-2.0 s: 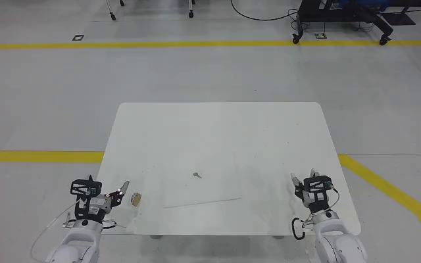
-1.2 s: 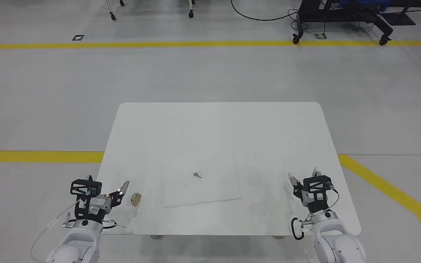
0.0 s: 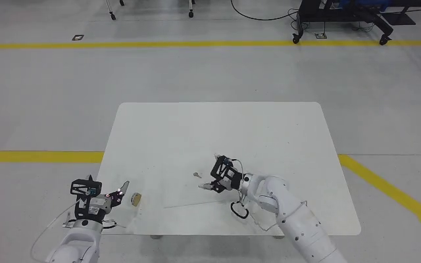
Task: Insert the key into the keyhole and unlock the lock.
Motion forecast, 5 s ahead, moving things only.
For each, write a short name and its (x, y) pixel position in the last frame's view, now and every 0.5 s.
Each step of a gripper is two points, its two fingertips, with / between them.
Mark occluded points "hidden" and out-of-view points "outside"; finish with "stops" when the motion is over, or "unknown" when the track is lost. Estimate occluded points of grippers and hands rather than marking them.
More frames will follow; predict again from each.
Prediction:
small silver key: (197, 175) (197, 175) hidden hidden hidden (197, 142) (207, 137) (215, 134) (222, 132) (219, 134) (217, 136)
robot's left gripper: (88, 178)/(131, 184) (88, 178)/(131, 184) (88, 178)/(131, 184) (88, 178)/(131, 184) (88, 178)/(131, 184) (88, 178)/(131, 184) (88, 178)/(131, 184) (88, 178)/(131, 184) (111, 169)/(151, 181) (166, 156)/(191, 182) (185, 167)/(191, 180)
robot's right gripper: (199, 188)/(216, 156) (192, 194)/(204, 164) (190, 183)/(193, 174) (193, 164)/(193, 164) (191, 151)/(191, 150) (201, 137)/(201, 136) (204, 136)/(205, 136) (221, 127)/(222, 126) (224, 126)/(224, 125) (231, 120)/(231, 120) (224, 124)/(224, 124)

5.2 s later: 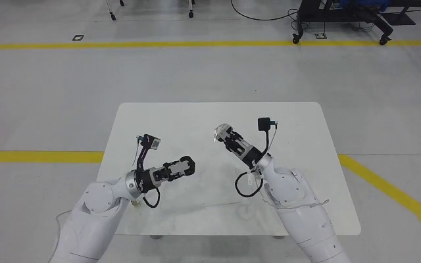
small silver key: (216, 137) (208, 140) (206, 141) (205, 143) (204, 143) (204, 143) (201, 147) (195, 162) (197, 168) stops
robot's left gripper: (193, 163)/(187, 164) (203, 152)/(204, 152) (206, 150)/(206, 150) (204, 147)/(205, 146) (203, 146)/(203, 145) (203, 145)/(203, 145) (198, 149)/(198, 149) (193, 168)/(193, 168) (196, 171)/(196, 171) (195, 170)/(195, 170) (186, 167)/(186, 163)
robot's right gripper: (217, 128)/(217, 128) (208, 131)/(208, 131) (206, 133)/(206, 133) (204, 134)/(204, 134) (203, 135)/(203, 135) (201, 136)/(201, 137) (207, 136)/(207, 136) (203, 151)/(207, 153) (195, 162)/(198, 163) (196, 166)/(196, 166) (196, 166)/(196, 166)

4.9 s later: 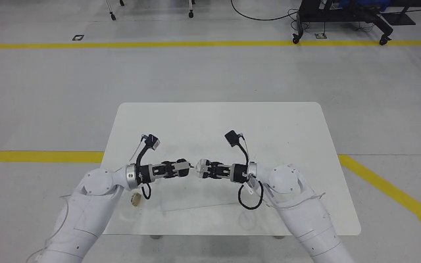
small silver key: (195, 168) (198, 163) (200, 160) (200, 160) (200, 160) (200, 160) (200, 160) (200, 160) (200, 160) (201, 156) (205, 144)
brass padlock: (136, 199) (136, 199) (136, 199) (136, 199) (136, 199) (136, 196) (136, 193) (137, 188) (149, 177) (169, 179) (194, 168)
robot's left gripper: (188, 166)/(189, 164) (140, 167)/(143, 167) (116, 192)/(143, 208) (127, 192)/(145, 200) (130, 195)/(139, 198) (136, 196)/(136, 196) (136, 191)/(137, 191) (131, 186)/(132, 187) (151, 173)/(151, 173) (169, 177)/(169, 176) (195, 165)/(195, 165)
robot's right gripper: (195, 168)/(196, 168) (201, 160)/(201, 160) (201, 160)/(201, 160) (201, 160)/(201, 160) (201, 160)/(201, 160) (201, 160)/(201, 160) (201, 160)/(201, 160) (201, 160)/(201, 160) (201, 160)/(201, 160) (201, 158)/(201, 158) (208, 142)/(208, 142)

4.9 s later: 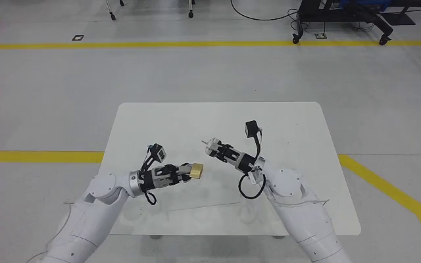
small silver key: (206, 143) (202, 147) (205, 145) (209, 142) (213, 140) (218, 147) (220, 158) (211, 158) stops
brass padlock: (193, 170) (195, 159) (196, 157) (197, 157) (197, 157) (197, 154) (199, 148) (201, 144) (203, 146) stops
robot's left gripper: (193, 169)/(193, 169) (195, 156)/(195, 156) (194, 150)/(194, 150) (194, 152)/(194, 152) (204, 153)/(204, 152) (203, 148)/(203, 147) (205, 140)/(205, 140) (205, 140)/(205, 139) (206, 141)/(206, 141) stops
robot's right gripper: (207, 143)/(207, 143) (203, 146)/(203, 146) (194, 153)/(194, 154) (205, 144)/(205, 144) (212, 144)/(212, 144) (218, 143)/(218, 143) (220, 164)/(220, 164) (210, 160)/(210, 160) (207, 159)/(207, 159) stops

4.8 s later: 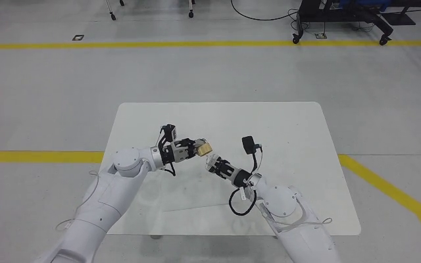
robot's right gripper: (207, 159)/(207, 159) (206, 158)/(206, 158) (202, 155)/(208, 161) (209, 167)/(210, 167) (209, 164)/(209, 164) (208, 161)/(208, 161) (208, 158)/(208, 158) (212, 150)/(213, 160) (216, 148)/(213, 170) (207, 156)/(206, 164) (205, 157)/(205, 157)

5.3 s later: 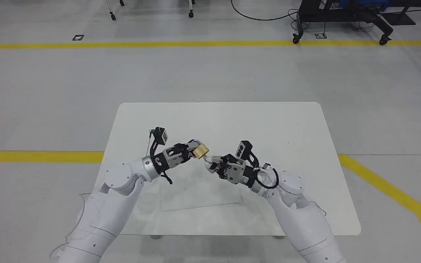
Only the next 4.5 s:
small silver key: (205, 156) (207, 157) (209, 161) (214, 165) (220, 163) (211, 177) (203, 190) (194, 189) stops
brass padlock: (199, 149) (200, 149) (202, 154) (206, 158) (208, 158) (202, 171) (197, 184) (189, 181) stops
robot's left gripper: (201, 143)/(201, 143) (201, 144)/(201, 143) (203, 149)/(203, 149) (206, 153)/(206, 153) (204, 152)/(204, 152) (209, 161)/(209, 161) (196, 178)/(198, 178) (170, 170)/(193, 171) (112, 150)/(135, 150) (111, 150)/(135, 150)
robot's right gripper: (205, 158)/(205, 158) (208, 157)/(208, 157) (211, 160)/(211, 161) (214, 164)/(214, 165) (223, 162)/(222, 163) (252, 140)/(230, 174) (253, 140)/(230, 175) (253, 140)/(230, 175) (276, 133)/(248, 160) (319, 130)/(318, 135)

